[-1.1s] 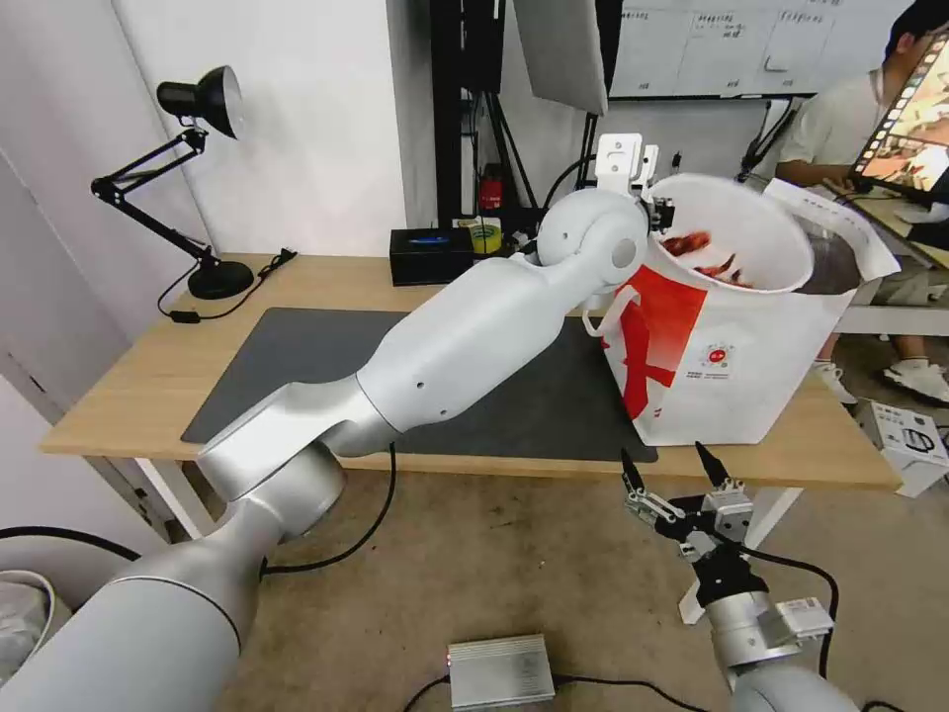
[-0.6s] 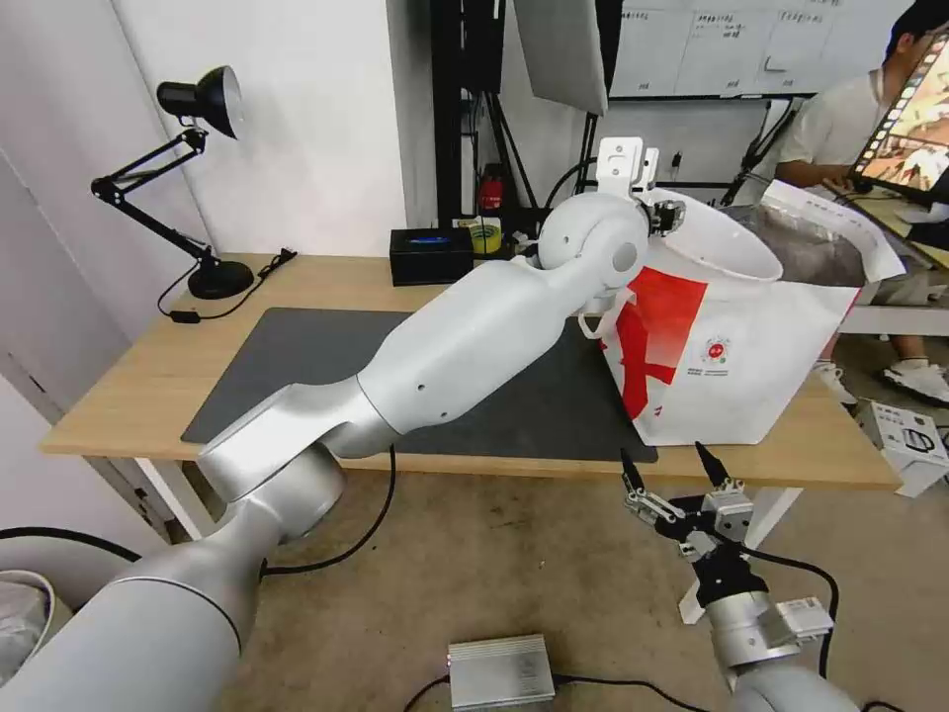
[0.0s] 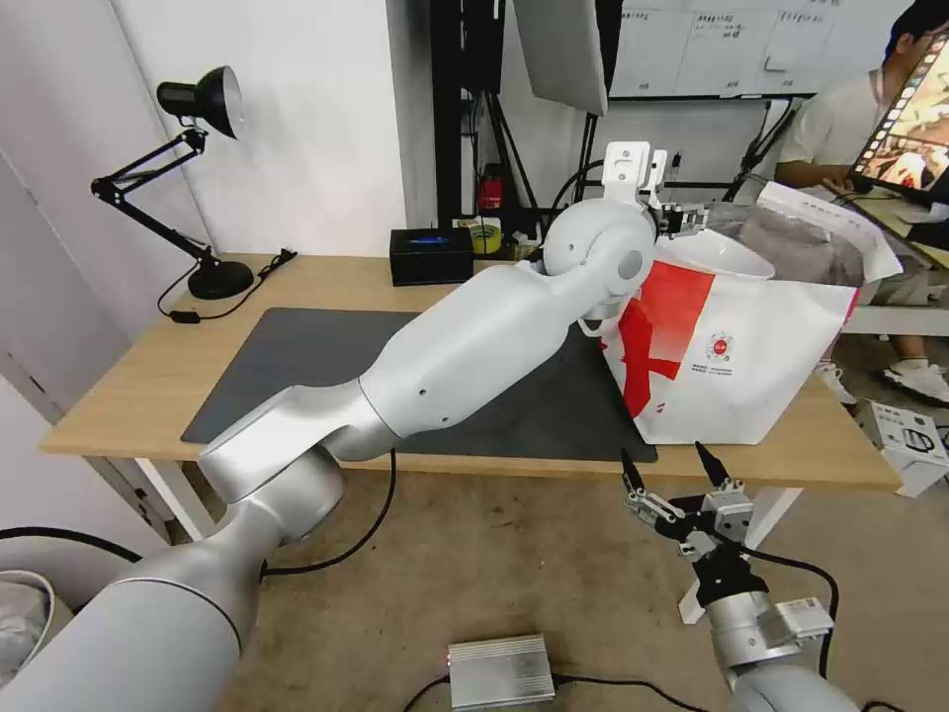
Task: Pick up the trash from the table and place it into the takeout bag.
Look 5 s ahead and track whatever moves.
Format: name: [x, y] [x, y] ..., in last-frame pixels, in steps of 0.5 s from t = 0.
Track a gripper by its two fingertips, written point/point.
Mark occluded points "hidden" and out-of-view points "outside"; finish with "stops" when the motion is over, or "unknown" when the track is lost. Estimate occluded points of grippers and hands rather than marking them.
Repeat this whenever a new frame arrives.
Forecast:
robot's left gripper: [623, 206]/[699, 209] [628, 215]/[704, 221] [630, 212]/[706, 222] [597, 180]/[667, 201] [524, 206]/[583, 232] [486, 225]/[546, 252] [414, 279]/[477, 297] [319, 324]/[387, 336] [306, 366]/[375, 377] [313, 398]/[380, 409] [312, 405]/[380, 415]

